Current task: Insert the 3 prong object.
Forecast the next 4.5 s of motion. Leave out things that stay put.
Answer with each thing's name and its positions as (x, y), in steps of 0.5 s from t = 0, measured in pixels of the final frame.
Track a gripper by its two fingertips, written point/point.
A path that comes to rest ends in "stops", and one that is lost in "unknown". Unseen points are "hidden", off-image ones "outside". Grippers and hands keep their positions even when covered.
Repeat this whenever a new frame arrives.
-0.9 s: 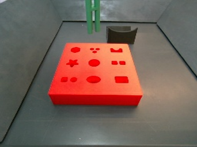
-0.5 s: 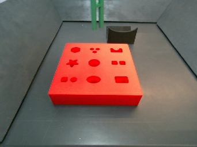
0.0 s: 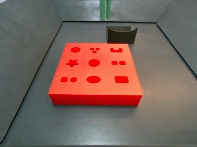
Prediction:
green three-prong peg: (105, 8) (110, 9) (107, 10) (102, 12) (101, 14) (100, 18) (100, 21) (97, 25) (95, 30) (95, 32)
gripper: outside outside outside outside outside outside/(95, 2) (106, 12)/(95, 14) (100, 13)/(88, 15) (101, 19)/(90, 21) (100, 28)/(89, 31)

